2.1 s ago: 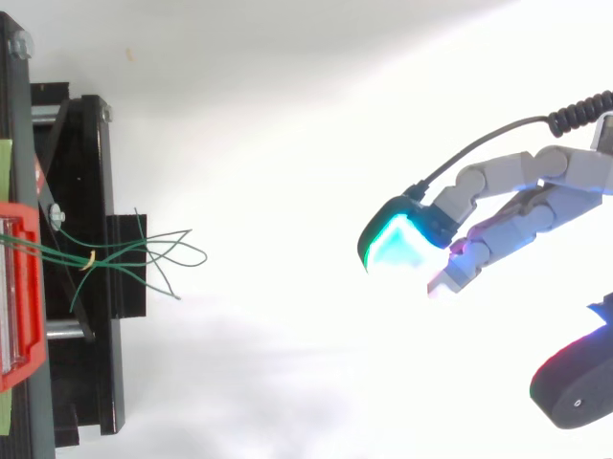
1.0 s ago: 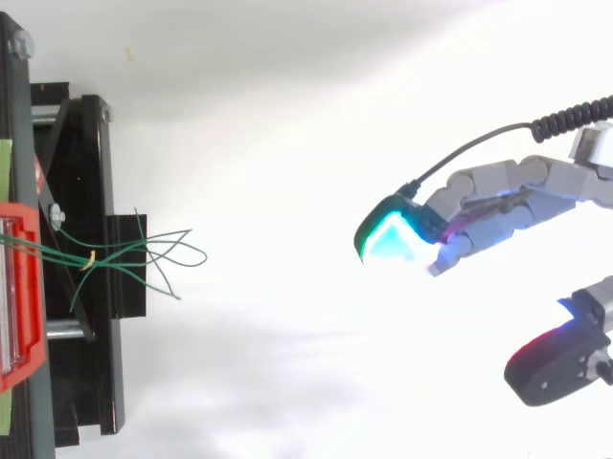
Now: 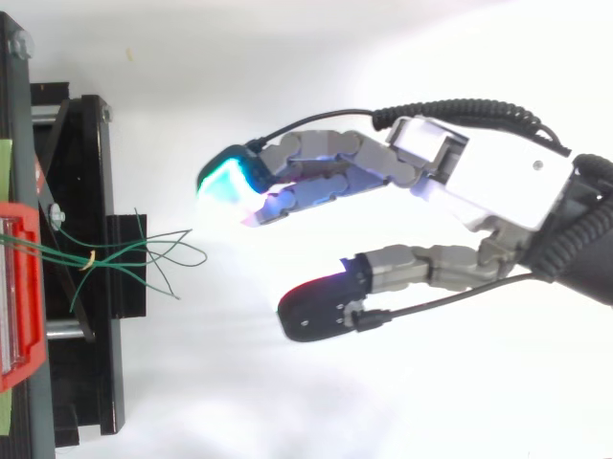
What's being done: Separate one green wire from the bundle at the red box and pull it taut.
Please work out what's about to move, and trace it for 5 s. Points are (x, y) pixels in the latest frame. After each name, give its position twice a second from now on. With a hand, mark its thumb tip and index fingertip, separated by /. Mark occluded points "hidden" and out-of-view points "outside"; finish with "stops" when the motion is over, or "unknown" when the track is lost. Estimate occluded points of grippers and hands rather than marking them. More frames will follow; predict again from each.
green wire: (115, 265) (115, 265) (107, 271) (111, 274) (108, 286) (106, 299) (105, 311) (104, 323) (108, 314) (117, 304) (131, 313)
green wire bundle with yellow tie: (100, 261) (100, 261) (90, 268) (95, 272) (95, 285) (95, 297) (94, 307) (92, 316) (97, 314) (105, 311) (117, 318)
robot hand: (276, 304)/(207, 210) (202, 331)/(137, 230) (145, 331)/(89, 240) (135, 344)/(79, 251) (134, 368)/(82, 284) (129, 383)/(85, 313) (119, 389)/(82, 330) (108, 396)/(79, 347) (108, 374)/(91, 339) (104, 348)/(102, 329) (88, 343)/(97, 335)

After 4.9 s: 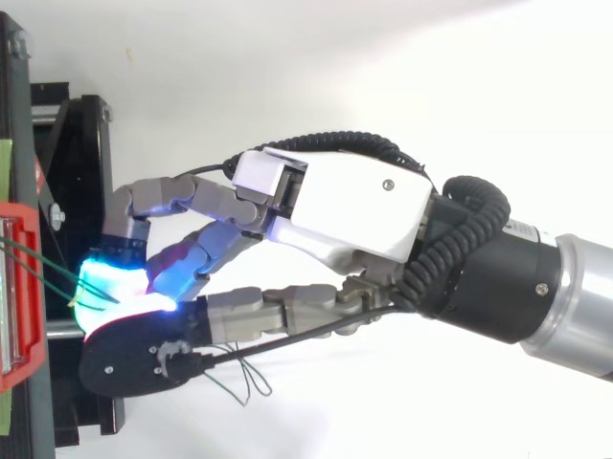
green wire: (132, 310) (125, 327) (126, 325) (130, 323) (132, 322) (134, 323) (135, 325) (140, 324) (146, 321) (153, 319) (159, 314)
green wire bundle with yellow tie: (119, 316) (112, 327) (113, 326) (116, 324) (118, 322) (119, 321) (120, 321) (124, 319) (130, 316) (136, 314) (141, 310)
robot hand: (85, 338)/(96, 331) (98, 362)/(102, 351) (90, 344)/(106, 352) (101, 356)/(112, 350) (112, 365)/(117, 347) (119, 364)/(120, 342) (126, 362)/(123, 338) (132, 356)/(131, 334) (137, 347)/(143, 331) (143, 337)/(154, 328) (140, 319)/(163, 324)

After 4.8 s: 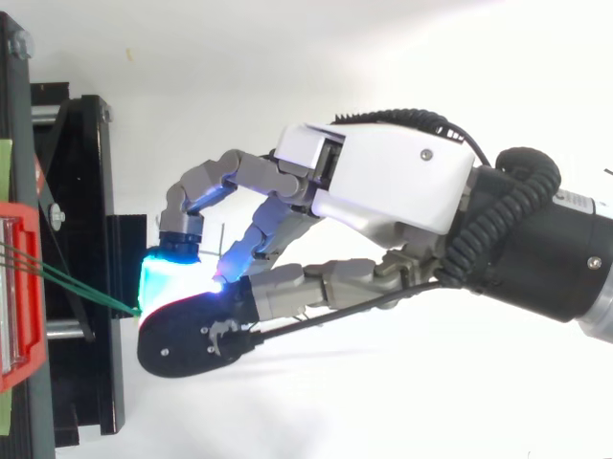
green wire: (157, 316) (161, 311) (159, 312) (163, 312) (165, 314) (165, 313) (170, 309) (182, 299) (190, 288) (191, 292) (185, 308)
green wire bundle with yellow tie: (140, 311) (142, 308) (142, 308) (144, 308) (145, 310) (144, 310) (143, 309) (141, 305) (126, 291) (113, 284) (113, 298)
robot hand: (141, 324)/(161, 325) (140, 312)/(166, 321) (143, 322)/(167, 322) (145, 323)/(168, 323) (147, 327)/(169, 326) (145, 326)/(168, 325) (145, 323)/(167, 322) (154, 316)/(176, 315) (184, 301)/(208, 302) (194, 301)/(213, 303) (194, 316)/(205, 318)

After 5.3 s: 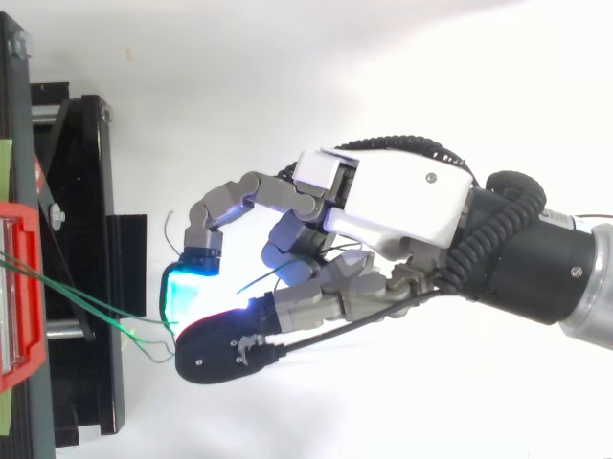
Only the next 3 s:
green wire: (177, 323) (179, 330) (181, 338) (188, 330) (191, 330) (158, 398) (144, 409)
green wire bundle with yellow tie: (115, 317) (114, 321) (112, 324) (113, 314) (114, 320) (99, 395) (82, 406)
robot hand: (178, 336)/(187, 334) (190, 344)/(198, 340) (202, 352)/(209, 346) (237, 344)/(243, 338) (288, 319)/(288, 317) (238, 358)/(228, 354) (221, 374)/(211, 368)

